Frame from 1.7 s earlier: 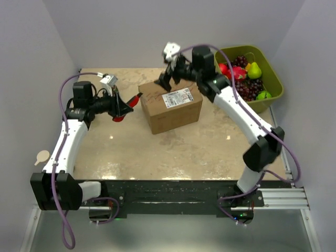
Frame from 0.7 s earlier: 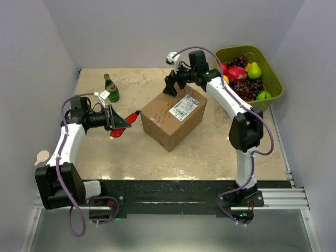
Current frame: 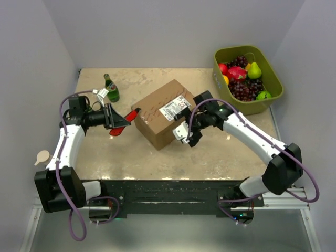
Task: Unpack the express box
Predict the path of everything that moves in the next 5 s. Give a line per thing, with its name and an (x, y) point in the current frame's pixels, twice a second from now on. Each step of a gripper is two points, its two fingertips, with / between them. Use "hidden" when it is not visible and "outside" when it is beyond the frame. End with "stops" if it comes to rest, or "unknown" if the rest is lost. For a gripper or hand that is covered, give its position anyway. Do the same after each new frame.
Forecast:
brown cardboard box: (165, 114) (154, 115) (154, 116) (156, 115) (160, 113) (166, 113) (170, 113) stops
red box cutter: (124, 123) (115, 111) (117, 96) (130, 89) (143, 86) (134, 79) (121, 85) (123, 119) (125, 120) (123, 117) (123, 116)
robot's left gripper: (129, 123)/(130, 123) (106, 110)/(108, 110) (122, 90)/(125, 90) (137, 89)/(139, 88) (147, 87)/(149, 87) (162, 84)/(164, 84) (121, 84)/(123, 85) (128, 120)/(130, 119) (129, 120)/(130, 118) (128, 117)/(129, 115) (128, 115)/(129, 114)
robot's right gripper: (185, 137)/(175, 121) (160, 129)/(161, 110) (164, 79)/(177, 71) (178, 93)/(193, 88) (186, 85)/(199, 80) (183, 87)/(195, 79) (163, 96)/(171, 83) (164, 96)/(166, 92) (165, 94)/(165, 93) (166, 89)/(167, 88) (165, 88)/(166, 87)

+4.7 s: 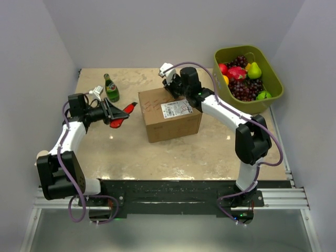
red box cutter: (122, 116) (124, 115) (126, 115) (128, 117) (130, 120) (133, 124) (136, 126) (134, 130) (133, 130) (132, 124) (131, 120)
robot's left gripper: (128, 116)/(129, 114) (129, 115)/(130, 114) (130, 115)/(131, 113) (133, 118)/(134, 116) (137, 123)/(138, 121) (140, 126)/(141, 125) (144, 129)/(144, 127) (142, 133)/(142, 132) (141, 135)/(142, 134) (140, 126)/(140, 124) (139, 123)/(139, 121)

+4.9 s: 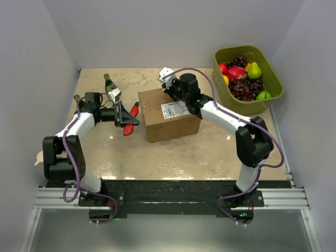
red box cutter: (131, 120) (132, 120) (133, 121) (137, 125) (139, 129) (141, 131) (138, 128) (133, 126) stops
robot's left gripper: (139, 123)/(139, 121) (139, 123)/(139, 122) (141, 125)/(142, 123) (146, 131)/(147, 129) (148, 133)/(148, 131) (150, 135)/(150, 134) (148, 133)/(148, 133) (140, 133)/(141, 134) (141, 131)/(142, 133) stops
robot's right gripper: (164, 90)/(165, 88) (164, 90)/(165, 88) (164, 90)/(165, 88) (164, 90)/(165, 88) (164, 90)/(165, 88) (164, 90)/(165, 88) (161, 92)/(169, 83) (157, 104)/(161, 92) (147, 116)/(148, 107) (137, 120)/(136, 112) (134, 121)/(134, 117)

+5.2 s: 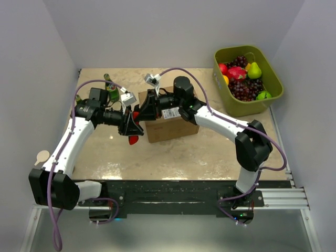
red box cutter: (134, 125) (140, 118) (148, 104) (149, 107) (152, 106) (150, 119) (150, 122) (150, 125) (150, 124) (151, 121) (150, 117)
robot's left gripper: (143, 130)/(144, 133) (140, 122)/(147, 131) (150, 107)/(152, 112) (154, 115)/(154, 117) (155, 107)/(155, 110) (150, 124)/(150, 126) (149, 126)/(149, 129) (150, 129)/(150, 132) (151, 129)/(150, 132) (149, 125)/(150, 130) (151, 120)/(155, 129)
robot's right gripper: (134, 120)/(134, 118) (140, 111)/(141, 110) (150, 96)/(151, 95) (149, 99)/(150, 99) (161, 112)/(163, 107) (158, 107)/(161, 101) (158, 115)/(160, 107) (159, 121)/(159, 116) (159, 121)/(159, 119) (160, 121)/(159, 120) (164, 111)/(164, 110)

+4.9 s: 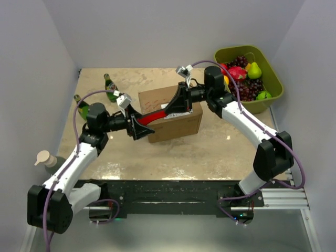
red box cutter: (150, 117) (152, 115) (153, 116) (154, 115) (154, 116) (153, 114) (150, 108) (134, 108) (120, 111) (118, 113) (122, 111)
robot's left gripper: (150, 120)/(154, 130) (153, 115)/(154, 123) (154, 116)/(155, 121) (155, 116)/(155, 119) (155, 118)/(155, 120) (153, 117)/(153, 119) (150, 113)/(150, 114) (129, 108)/(130, 108) (115, 114)/(116, 113) (118, 118)/(119, 116) (122, 115)/(122, 114)
robot's right gripper: (164, 111)/(164, 111) (163, 110)/(163, 110) (163, 110)/(163, 110) (163, 110)/(163, 109) (164, 112)/(164, 112) (163, 113)/(163, 112) (162, 112)/(162, 106) (166, 83)/(172, 72) (162, 104)/(172, 92) (161, 99)/(170, 88) (164, 93)/(171, 85)

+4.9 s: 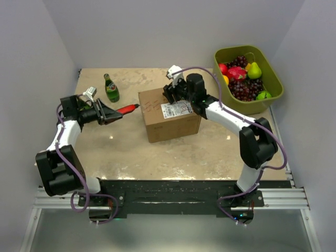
red box cutter: (122, 111) (121, 109) (122, 109) (123, 109) (121, 110) (121, 109) (122, 109) (124, 111) (126, 115) (128, 118) (129, 120)
robot's left gripper: (122, 116)/(122, 114) (121, 113)/(121, 111) (122, 113)/(123, 111) (123, 113)/(123, 112) (121, 114)/(122, 112) (121, 113)/(121, 111) (123, 114)/(123, 112) (124, 115)/(124, 113) (127, 119)/(127, 117) (130, 122)/(131, 120) (133, 125)/(133, 123)

